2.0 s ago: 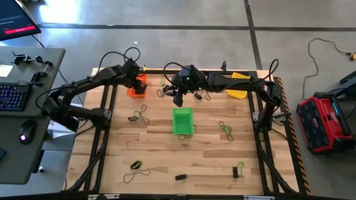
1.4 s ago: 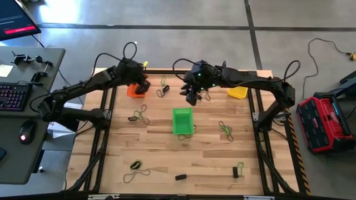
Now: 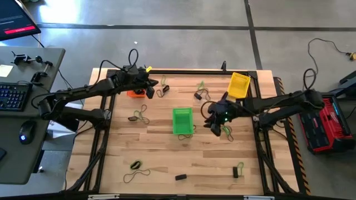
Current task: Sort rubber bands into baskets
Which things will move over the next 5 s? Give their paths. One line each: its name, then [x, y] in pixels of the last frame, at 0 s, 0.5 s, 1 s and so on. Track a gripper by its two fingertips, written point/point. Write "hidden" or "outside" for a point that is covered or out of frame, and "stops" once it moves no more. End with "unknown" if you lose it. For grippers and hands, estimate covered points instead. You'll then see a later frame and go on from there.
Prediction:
robot's right gripper: [204, 126]/[205, 122] [196, 129]/[198, 124] [195, 131]/[195, 125] [195, 131]/[195, 129] [202, 135]/[202, 135] [212, 127]/[212, 127] [228, 94]/[228, 94] [245, 77]/[245, 77] [253, 74]/[253, 74] [249, 78]/[249, 78] [245, 85]/[245, 85]

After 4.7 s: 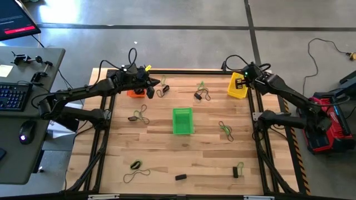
robot's right gripper: [249, 80]/[249, 80] [244, 83]/[244, 83] [240, 85]/[240, 85] [237, 87]/[237, 87] [233, 93]/[233, 93] [235, 100]/[235, 100] [232, 94]/[232, 94] [233, 90]/[233, 90] [232, 93]/[235, 93] [231, 79]/[234, 78] [214, 76]/[214, 76]

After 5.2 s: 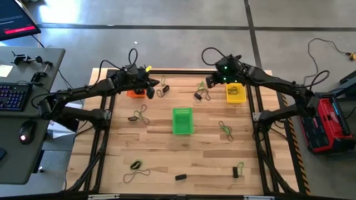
robot's right gripper: [208, 78]/[208, 78] [199, 87]/[202, 86] [201, 84]/[207, 83] [204, 80]/[209, 80] [202, 82]/[208, 82] [200, 83]/[205, 83] [200, 84]/[203, 83] [199, 77]/[199, 77] [187, 84]/[187, 84] [186, 114]/[186, 114] [185, 120]/[185, 120]

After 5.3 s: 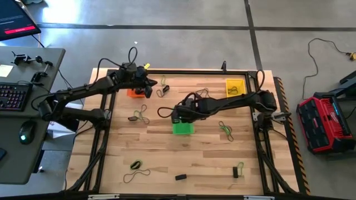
robot's left gripper: [157, 82]/[157, 82] [156, 81]/[156, 81] [156, 82]/[156, 82] [157, 83]/[157, 83] [157, 83]/[157, 83] [158, 87]/[158, 87] [159, 92]/[159, 92] [158, 112]/[158, 112] [147, 131]/[147, 131] [134, 155]/[134, 155] [130, 179]/[131, 181]
robot's right gripper: [183, 118]/[183, 118] [184, 119]/[184, 119] [182, 120]/[182, 120] [180, 121]/[184, 120] [181, 115]/[182, 115] [187, 128]/[187, 128] [207, 127]/[207, 127] [224, 124]/[224, 124] stops

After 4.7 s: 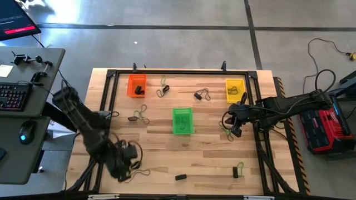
black rubber band: [136, 176] [136, 176] [136, 176] [136, 176] [137, 176] hidden hidden [194, 108] [197, 108] [202, 107] [203, 107]
robot's left gripper: [132, 166]/[132, 166] [131, 179]/[133, 183] [132, 176]/[135, 182] [132, 174]/[135, 179] [134, 180]/[134, 180] [139, 187]/[139, 187] [160, 153]/[160, 153] [191, 109]/[191, 109] [202, 103]/[202, 103] stops
robot's right gripper: [225, 122]/[225, 122] [225, 122]/[225, 122] [225, 122]/[225, 122] [225, 122]/[225, 122] [225, 122]/[225, 122] [225, 122]/[225, 122] [222, 121]/[222, 121] [212, 115]/[212, 114] [210, 108]/[211, 103] [203, 106]/[204, 101] [200, 100]/[200, 100]

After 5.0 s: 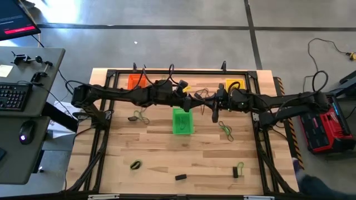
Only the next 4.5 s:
black rubber band: [203, 107] [208, 99] [213, 91] hidden hidden hidden hidden [235, 93] stops
robot's left gripper: [204, 102]/[204, 102] [204, 100]/[204, 100] [203, 96]/[204, 97] [201, 93]/[203, 95] [201, 94]/[202, 96] [195, 99]/[196, 101] [188, 103]/[190, 105] stops
robot's right gripper: [200, 100]/[200, 100] [205, 92]/[205, 92] [213, 83]/[213, 83] [234, 76]/[234, 76] [243, 76]/[243, 76] [241, 80]/[241, 80] [238, 84]/[238, 84] [239, 86]/[239, 86] stops

